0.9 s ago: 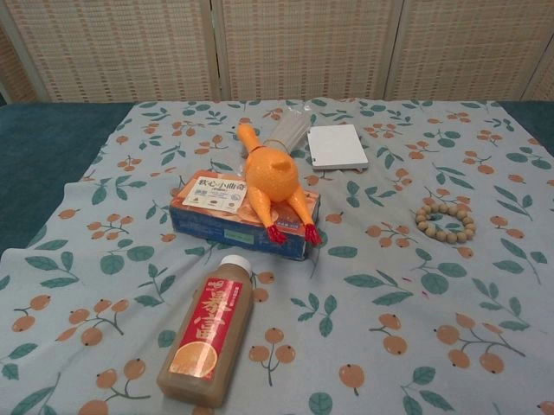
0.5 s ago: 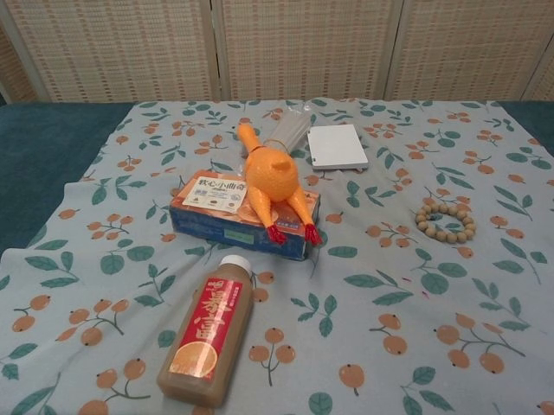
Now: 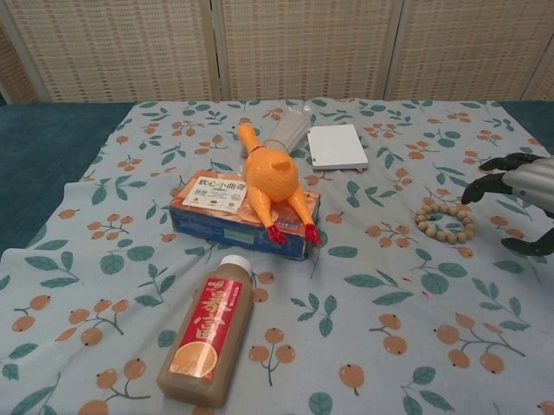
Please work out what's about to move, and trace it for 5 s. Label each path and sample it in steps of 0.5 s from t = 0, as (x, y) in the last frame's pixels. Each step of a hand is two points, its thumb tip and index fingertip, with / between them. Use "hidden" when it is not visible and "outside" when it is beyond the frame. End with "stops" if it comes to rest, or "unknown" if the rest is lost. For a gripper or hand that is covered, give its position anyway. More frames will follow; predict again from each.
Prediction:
wooden bead bracelet: (446, 223) (447, 224) (450, 228) (444, 233) (413, 218) (400, 182) (416, 179) (410, 198) (414, 196) (411, 210) (409, 207)
right robot hand: (503, 242)/(464, 201) (482, 250)/(456, 225) (470, 250)/(457, 234) (451, 249)/(444, 238) (421, 216)/(416, 205) (414, 167)/(410, 168) (443, 159)/(424, 165) (441, 163)/(418, 180) (446, 176)/(419, 175) (442, 192)/(415, 187) (447, 135)/(410, 185)

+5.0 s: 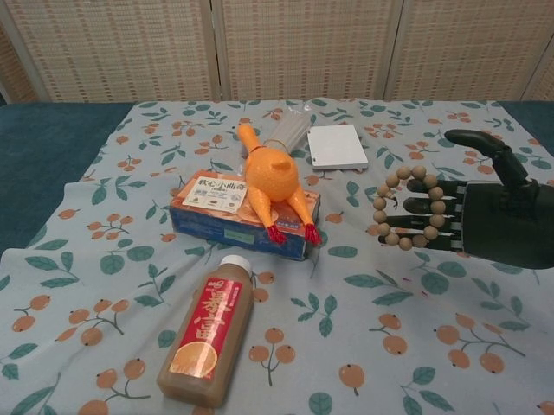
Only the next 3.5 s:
wooden bead bracelet: (409, 207) (421, 201) (420, 198) (438, 178) (472, 191) (488, 211) (490, 230) (492, 239)
right robot hand: (447, 135)/(410, 185) (445, 162)/(427, 178) (436, 180)/(423, 175) (443, 162)/(434, 169) (470, 175)/(462, 186) (487, 206)/(471, 214) (507, 241)/(484, 218) (524, 230)/(488, 167)

